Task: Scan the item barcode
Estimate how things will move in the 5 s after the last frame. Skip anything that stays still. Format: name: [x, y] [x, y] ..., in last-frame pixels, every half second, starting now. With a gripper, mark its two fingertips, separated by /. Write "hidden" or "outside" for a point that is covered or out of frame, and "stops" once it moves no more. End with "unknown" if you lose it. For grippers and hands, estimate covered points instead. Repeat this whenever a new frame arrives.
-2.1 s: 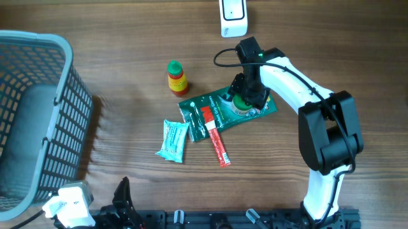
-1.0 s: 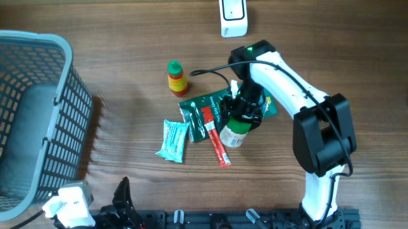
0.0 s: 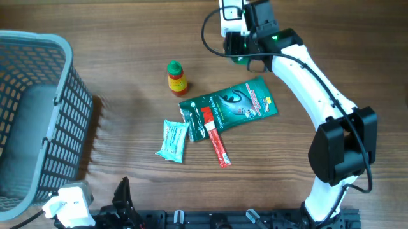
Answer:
small white jar with green lid: [240, 53] hidden hidden hidden hidden [390, 96] stops
red sauce bottle with yellow label and green cap: [177, 79] [177, 79] [177, 79] [177, 79] [177, 79] [177, 79] [177, 79] [177, 79] [179, 80] [188, 87] [196, 102]
robot's right gripper: [225, 40]/[244, 40] outside [233, 2]/outside [350, 31]/[366, 45] [392, 84]/[398, 104] outside [250, 33]/[279, 45] [160, 72]/[184, 53] [163, 74]/[179, 62] [181, 80]/[190, 70] [189, 116]/[187, 102]

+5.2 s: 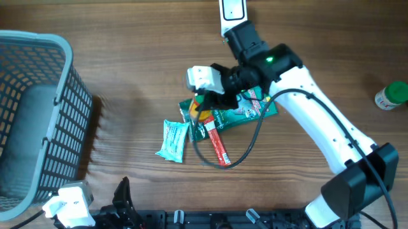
red sauce bottle with yellow label and green cap: [200, 108] [214, 103] [228, 98] [237, 95] [237, 95] [238, 96] [239, 90] [242, 89] [247, 94] [251, 99] [251, 99]
robot's right gripper: [197, 108]/[194, 94] [231, 91]/[230, 79] [231, 92]/[232, 63] [239, 41]/[262, 61] [236, 70]/[253, 99] [227, 87]/[238, 102] [228, 88]/[241, 94] [242, 104]/[256, 106] [239, 100]/[266, 106] [260, 63]/[286, 84] [254, 75]/[275, 97]

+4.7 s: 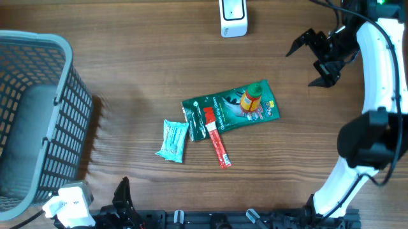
red sauce bottle with yellow label and green cap: [251, 99] [251, 99] [250, 99] [250, 102] [243, 113] [233, 127] [222, 141] [272, 97] [271, 69] [250, 35] [235, 14]
robot's right gripper: [287, 57]/[307, 84] [244, 85]/[266, 105] [236, 98]/[256, 117] [238, 100]/[250, 112] [239, 101]/[252, 112] [212, 131]/[226, 141] [205, 140]/[218, 152] [268, 89]/[279, 102] [264, 57]/[276, 69] [252, 15]/[264, 27] outside/[247, 3]

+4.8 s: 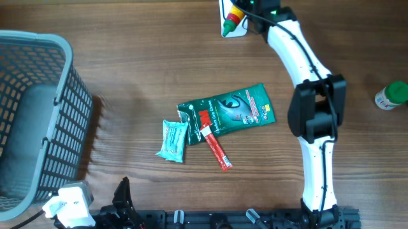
red sauce bottle with yellow label and green cap: [235, 15] [236, 13] [333, 45] [360, 76] [359, 78] stops
red stick sachet: [216, 148] [216, 148] [216, 148] [216, 148] [216, 148] [216, 148] [216, 148] [216, 148] [215, 150] [212, 153] [210, 155]
robot's right gripper: outside/[248, 2] outside/[256, 1] [344, 33]/[352, 47] [378, 63]/[384, 78] [401, 37]/outside [249, 78]/[283, 86] [205, 144]/[226, 132] [206, 146]/[221, 135] [211, 152]/[226, 145] [202, 148]/[219, 139] [197, 153]/[210, 147]

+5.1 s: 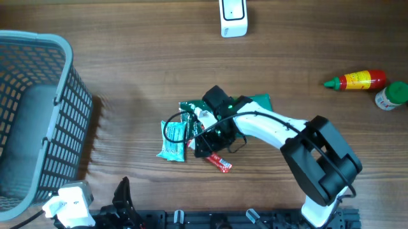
red stick sachet: [210, 156] [214, 158] [218, 145] [219, 142] [218, 142] [234, 127] [249, 103] [246, 64] [243, 24] hidden hidden
robot's right gripper: [197, 156]/[209, 150] [211, 154]/[211, 154] [220, 119]/[226, 118] [207, 129]/[224, 122] [211, 130]/[212, 130] [242, 103]/[243, 103] [271, 91]/[272, 91] [252, 20]/[253, 20] [240, 2]/[240, 2] outside outside

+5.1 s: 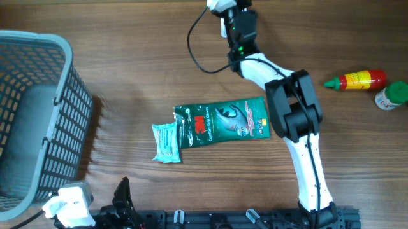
red stick sachet: hidden hidden [280, 24] [358, 58] [404, 78] hidden [404, 74] stops
small teal wipes packet: [166, 142] [166, 142] [166, 142] [166, 142] [166, 142] [166, 142] [166, 142] [166, 142] [168, 143] [178, 142] [195, 129]
robot's right gripper: outside outside outside outside outside [290, 1]/[320, 13] [159, 129]/[181, 126] [148, 143]/[168, 136] [163, 142]/[167, 140] [181, 139]/[181, 139] [196, 123]/[196, 123]

